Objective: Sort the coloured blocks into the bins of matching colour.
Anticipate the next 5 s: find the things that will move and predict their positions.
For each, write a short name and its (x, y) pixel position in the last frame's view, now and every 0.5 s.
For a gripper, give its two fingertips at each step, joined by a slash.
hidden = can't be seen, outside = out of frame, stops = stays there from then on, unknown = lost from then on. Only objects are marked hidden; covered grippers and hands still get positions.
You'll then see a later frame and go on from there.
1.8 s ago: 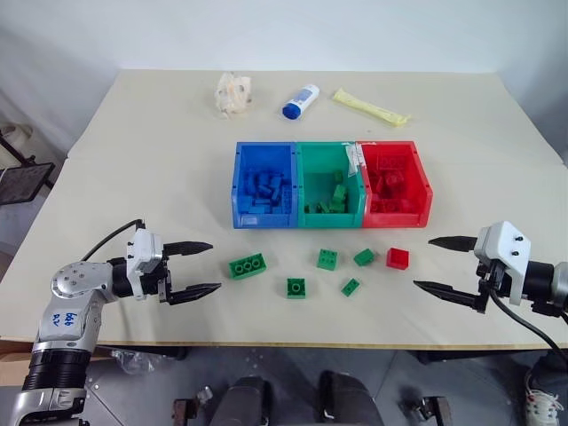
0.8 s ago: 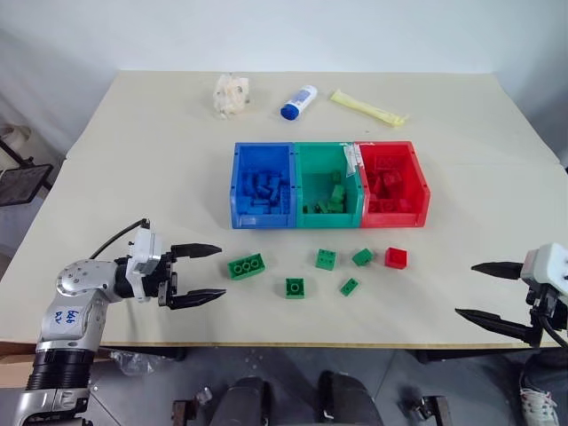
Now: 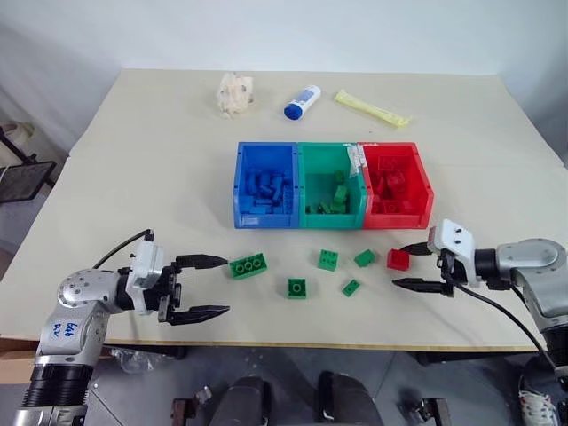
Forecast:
red square block: (398, 259) (415, 189) (406, 171) (394, 179) (392, 179) (392, 179) hidden (390, 179) stops
small green block: (364, 257) (364, 257) (364, 257) (364, 257) (364, 257) (364, 257) (352, 206) (319, 182) stops
left gripper: (228, 261)/(230, 308) (238, 256)/(239, 300) (247, 249)/(246, 292) (248, 246)/(246, 289) (248, 250)/(246, 294) (247, 256)/(247, 300) (247, 255)/(247, 299) (249, 247)/(249, 290) (246, 246)/(247, 289) (244, 251)/(245, 296) (246, 259)/(247, 306)
right gripper: (399, 249)/(391, 281) (421, 181)/(402, 201) (427, 165)/(403, 192) (441, 223)/(425, 263) (410, 248)/(401, 287) (365, 242)/(360, 270) (354, 196)/(346, 216) (358, 176)/(344, 212) (410, 243)/(405, 285) (376, 279)/(376, 322) (356, 277)/(356, 311)

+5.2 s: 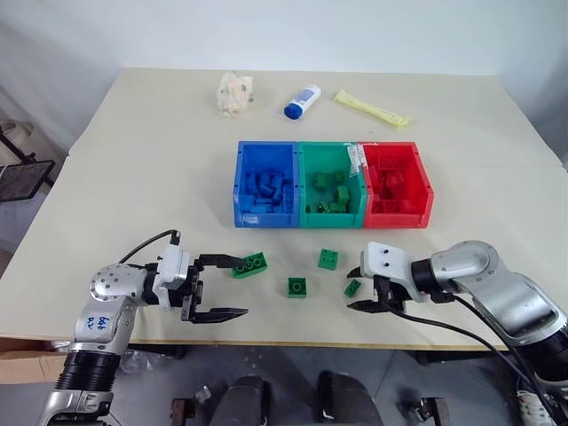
narrow green block: (351, 287) (345, 274) (353, 243) (346, 241) (345, 241) (347, 241) (348, 241) (348, 241) hidden hidden (348, 241)
green studded square block: (328, 259) (328, 259) (328, 259) (328, 259) (328, 259) (328, 259) (328, 259) (328, 259) (328, 257) (321, 230) (312, 192)
left gripper: (247, 263)/(248, 311) (247, 258)/(248, 304) (255, 250)/(254, 294) (253, 243)/(253, 287) (254, 243)/(255, 286) (255, 245)/(255, 289) (255, 248)/(256, 292) (253, 255)/(254, 300) (252, 254)/(253, 300) (252, 248)/(253, 293) (252, 240)/(254, 283)
right gripper: (346, 276)/(346, 306) (340, 263)/(338, 283) (342, 176)/(330, 199) (347, 185)/(333, 222) (365, 215)/(354, 254) (377, 234)/(366, 273) (385, 252)/(374, 290) (338, 243)/(330, 279) (324, 245)/(318, 266) (332, 224)/(323, 249) (344, 195)/(332, 231)

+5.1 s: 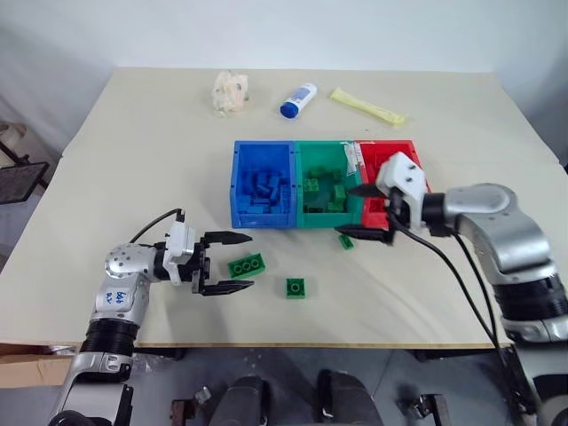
narrow green block: (348, 241) (348, 241) (348, 241) (348, 241) (346, 242) (342, 211) (330, 191) (315, 195) stops
left gripper: (252, 239)/(254, 282) (254, 238)/(255, 281) (256, 241)/(256, 286) (256, 250)/(258, 295) (255, 250)/(257, 296) (255, 248)/(258, 292) (254, 244)/(257, 288) (250, 242)/(251, 286) (238, 242)/(239, 285) (238, 243)/(239, 286) (242, 246)/(243, 290)
right gripper: (346, 191)/(334, 228) (409, 237)/(394, 273) (398, 239)/(380, 272) (364, 236)/(343, 261) (353, 235)/(337, 249) (350, 211)/(341, 218) (356, 190)/(342, 210) (372, 206)/(355, 242) (412, 255)/(404, 294) (383, 243)/(377, 286) (309, 256)/(305, 298)

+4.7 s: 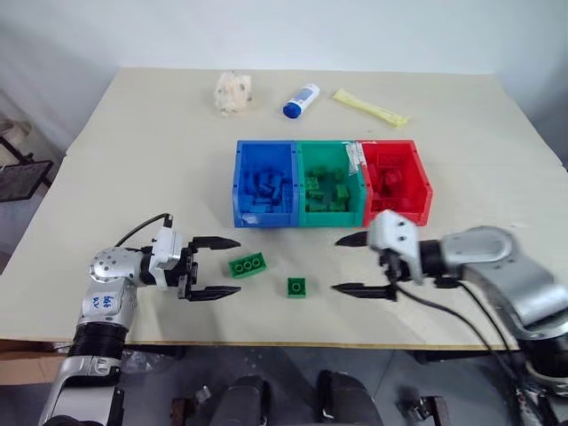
green hollow square block: (296, 288) (296, 288) (316, 238) (335, 188) (328, 195) (323, 199) (319, 202) (318, 202) (324, 202) stops
long green block: (248, 266) (248, 266) (246, 267) (244, 267) (243, 267) (243, 267) (243, 267) (243, 267) (248, 266) (248, 264) (298, 217)
left gripper: (241, 244)/(241, 288) (243, 247)/(244, 290) (244, 244)/(245, 287) (244, 241)/(246, 285) (227, 247)/(233, 290) (198, 262)/(209, 303) (169, 276)/(185, 315) (199, 256)/(215, 296) (239, 248)/(250, 284) (245, 255)/(253, 274) (297, 202)/(306, 226)
right gripper: (335, 243)/(331, 287) (291, 265)/(288, 305) (314, 221)/(306, 252) (338, 177)/(325, 199) (348, 181)/(337, 210) (363, 199)/(361, 234) (379, 218)/(384, 258) (378, 222)/(387, 267) (380, 217)/(390, 271) (392, 212)/(399, 267) (416, 204)/(408, 250)

